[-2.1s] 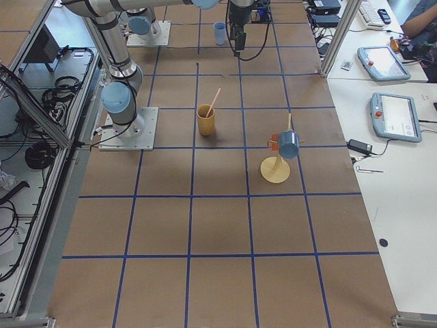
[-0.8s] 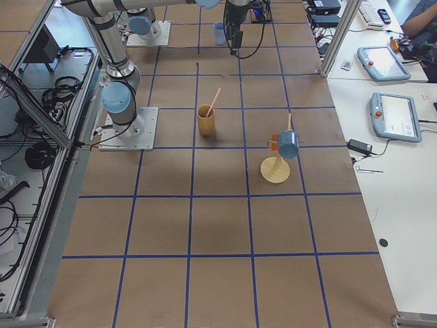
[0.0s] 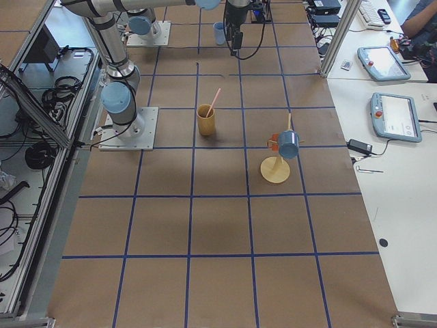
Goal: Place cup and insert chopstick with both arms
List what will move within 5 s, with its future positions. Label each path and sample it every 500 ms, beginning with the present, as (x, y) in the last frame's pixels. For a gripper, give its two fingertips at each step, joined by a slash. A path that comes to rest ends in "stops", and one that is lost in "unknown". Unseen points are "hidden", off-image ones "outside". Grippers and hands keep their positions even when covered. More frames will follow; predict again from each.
robot's left gripper: outside outside outside (218, 3)/(220, 11) (217, 7)/(219, 15) (215, 14)/(217, 22) (215, 18)/(217, 25) (215, 21)/(217, 27) (217, 25)/(217, 26) (226, 23)/(226, 24) (238, 32)/(238, 33)

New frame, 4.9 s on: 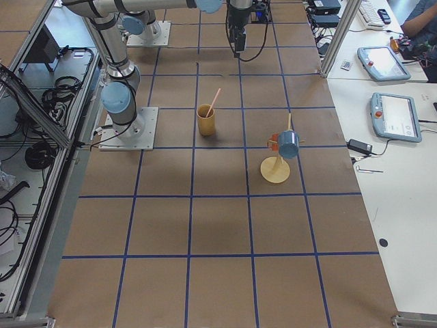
robot's left gripper: (235, 31)/(236, 31) (247, 44)/(247, 45) (248, 53)/(248, 54) (251, 54)/(252, 56) (253, 38)/(258, 46) (250, 8)/(254, 17) outside outside outside outside outside
robot's right gripper: (232, 43)/(236, 57) (234, 46)/(238, 60) (235, 48)/(238, 62) (235, 48)/(238, 62) (234, 48)/(237, 62) (235, 51)/(238, 65) (226, 61)/(228, 75) (217, 76)/(219, 89) (215, 84)/(217, 96) (214, 90)/(215, 99) (214, 92)/(215, 98)

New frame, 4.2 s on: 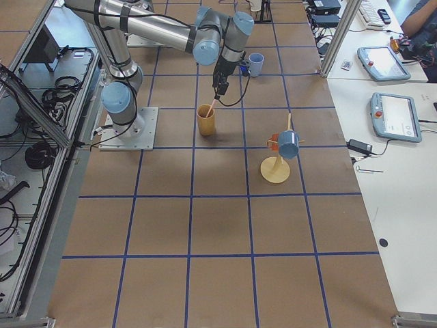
pink chopstick: (211, 109) (211, 109) (211, 109) (211, 109) (212, 106) (213, 103) (216, 98) (228, 75) (248, 54) (259, 44) (260, 41)
robot's right gripper: (214, 87)/(216, 98) (214, 91)/(215, 99) (214, 93)/(215, 98) (215, 93)/(216, 98) (216, 96)/(217, 98) (217, 95)/(217, 97) (221, 86)/(222, 87) (232, 60)/(232, 62) (253, 40)/(253, 42) (266, 22)/(266, 24) (266, 21)/(266, 22)

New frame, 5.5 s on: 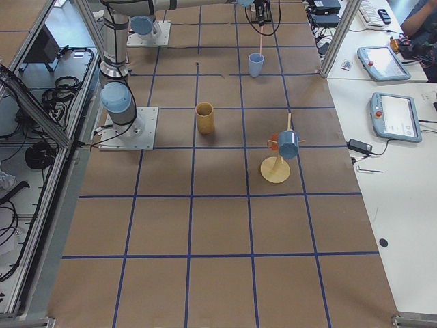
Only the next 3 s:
pink chopstick: (261, 39) (258, 47) (256, 54) (253, 61) stops
robot's right gripper: (262, 25)/(262, 26) (259, 27)/(259, 28) (259, 24)/(259, 30) (258, 23)/(258, 35) (247, 35)/(249, 47) (229, 40)/(232, 52) (224, 41)/(226, 54)

